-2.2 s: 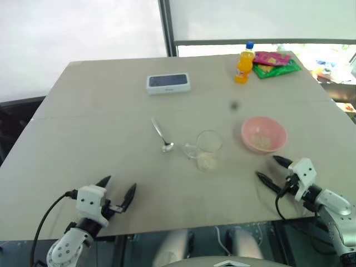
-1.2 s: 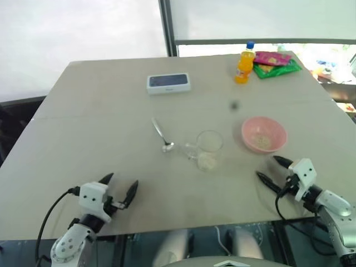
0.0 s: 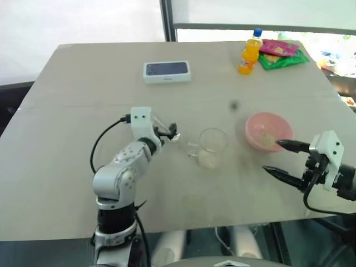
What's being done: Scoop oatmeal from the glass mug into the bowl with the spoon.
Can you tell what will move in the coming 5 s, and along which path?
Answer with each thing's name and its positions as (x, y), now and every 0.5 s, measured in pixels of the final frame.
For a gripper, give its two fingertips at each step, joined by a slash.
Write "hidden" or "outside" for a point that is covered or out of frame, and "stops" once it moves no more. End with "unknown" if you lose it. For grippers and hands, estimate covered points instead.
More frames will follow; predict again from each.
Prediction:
metal spoon: (165, 127) (162, 127) (149, 128) (145, 92) (160, 60) (206, 77) (206, 77) (226, 75) (246, 72) (249, 70) (253, 70)
glass mug: (210, 149) (208, 148) (202, 146) (200, 146) (199, 145) (199, 145) (196, 145) stops
left gripper: (152, 122)/(174, 123) (150, 127)/(172, 128) (145, 131)/(152, 131) (143, 98)/(147, 98) (155, 68)/(159, 70) (197, 83)/(200, 86) (198, 84)/(200, 87) (177, 111)/(184, 117) (157, 137)/(169, 147) (167, 139)/(178, 149) (171, 130)/(181, 140)
right gripper: (262, 166)/(275, 142) (259, 163)/(273, 139) (257, 160)/(271, 137) (253, 133)/(269, 113) (237, 96)/(256, 82) (206, 57)/(221, 55) (210, 51)/(217, 50) (234, 49)/(239, 49) (257, 48)/(261, 47) (261, 48)/(264, 47) (264, 47)/(268, 46)

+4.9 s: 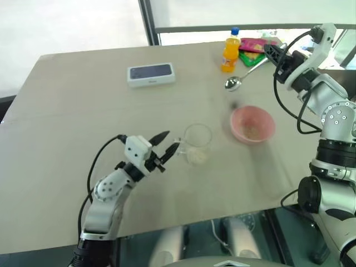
metal spoon: (252, 70) (255, 69) (257, 67) (223, 58) (207, 105) (205, 107) (215, 103) (229, 98) (240, 93) (250, 90) (259, 88)
glass mug: (196, 145) (195, 143) (194, 139) (184, 119) (193, 121) (195, 121) (199, 120) (205, 119) (212, 117) (213, 116) (215, 115)
left gripper: (170, 131)/(180, 142) (178, 129)/(183, 133) (181, 120)/(184, 123) (175, 98)/(177, 101) (184, 100)/(185, 103) (186, 100)/(187, 103) (190, 100)/(191, 103) (195, 99)/(197, 103) (201, 97)/(202, 100) stops
right gripper: (264, 47)/(268, 46) (267, 47)/(271, 47) (269, 44)/(273, 43) (231, 28)/(235, 27) (203, 85)/(206, 82) (203, 88)/(207, 85) (219, 81)/(222, 80) (237, 77)/(241, 75) (251, 73)/(255, 72) (264, 72)/(267, 71) (275, 72)/(279, 70)

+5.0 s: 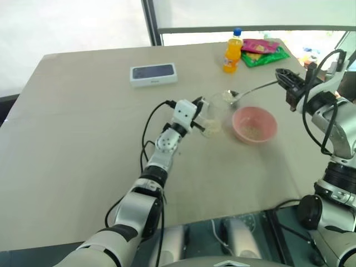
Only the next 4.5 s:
metal spoon: (259, 88) (277, 94) (273, 107) (258, 101) (229, 104) (214, 106) (212, 108) (209, 110) stops
glass mug: (215, 115) (214, 115) (211, 115) (207, 113) (206, 113) (205, 114) (204, 114) (202, 115) stops
left gripper: (202, 97)/(204, 101) (201, 97)/(202, 101) (197, 97)/(199, 101) (192, 98)/(194, 101) (191, 98)/(193, 102) (190, 99)/(192, 102) (188, 100)/(190, 103) (186, 100)/(189, 103) (181, 103)/(187, 107) (162, 113)/(171, 118)
right gripper: (275, 72)/(279, 70) (296, 77)/(300, 75) (280, 86)/(283, 84) (256, 81)/(260, 78) (232, 78)/(238, 76) (219, 73)/(236, 68) (224, 69)/(241, 66) (228, 66)/(246, 63) (231, 71)/(250, 68) (250, 85)/(269, 81)

